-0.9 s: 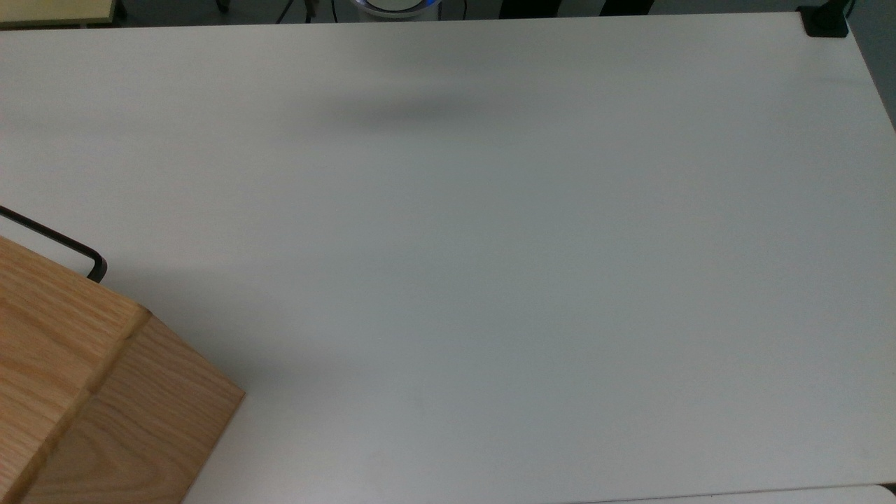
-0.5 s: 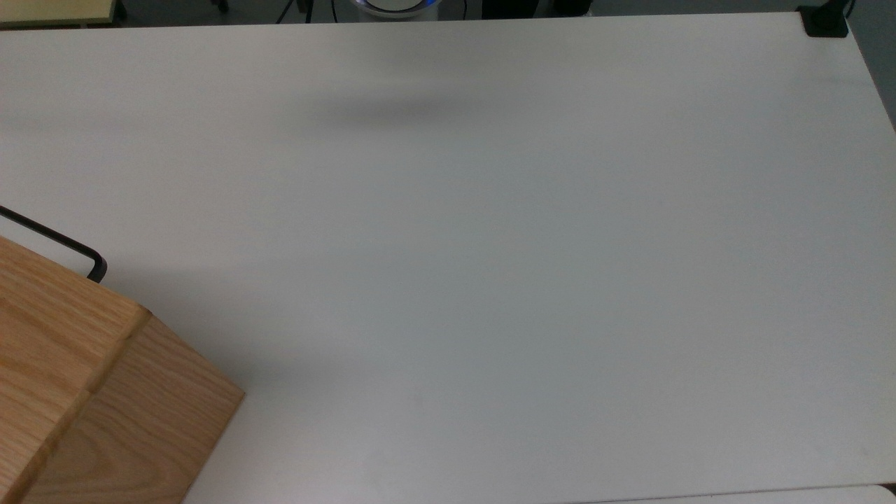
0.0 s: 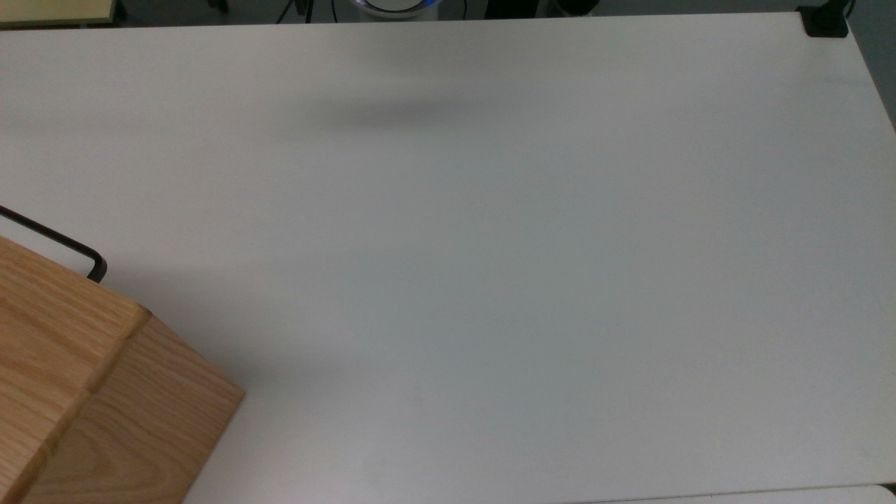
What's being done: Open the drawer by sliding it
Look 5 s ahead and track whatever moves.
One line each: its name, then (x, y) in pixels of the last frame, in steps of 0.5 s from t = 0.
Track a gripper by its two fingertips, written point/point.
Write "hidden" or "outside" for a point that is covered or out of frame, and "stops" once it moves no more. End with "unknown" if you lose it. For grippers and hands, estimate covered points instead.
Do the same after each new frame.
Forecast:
wooden drawer with black handle: (6, 375) (6, 375) (6, 375) (6, 375) (6, 375) (6, 375) (24, 341) (73, 261) (113, 206) (122, 200) (122, 200)
gripper: (219, 9)/(298, 15) (210, 32)/(291, 18) (127, 113)/(211, 92) (55, 203)/(132, 189) (33, 245)/(87, 237) (49, 262)/(64, 259) (62, 242)/(76, 240) (131, 162)/(144, 160) (194, 106)/(206, 103) (195, 68)/(256, 54) (301, 23)/(382, 25)

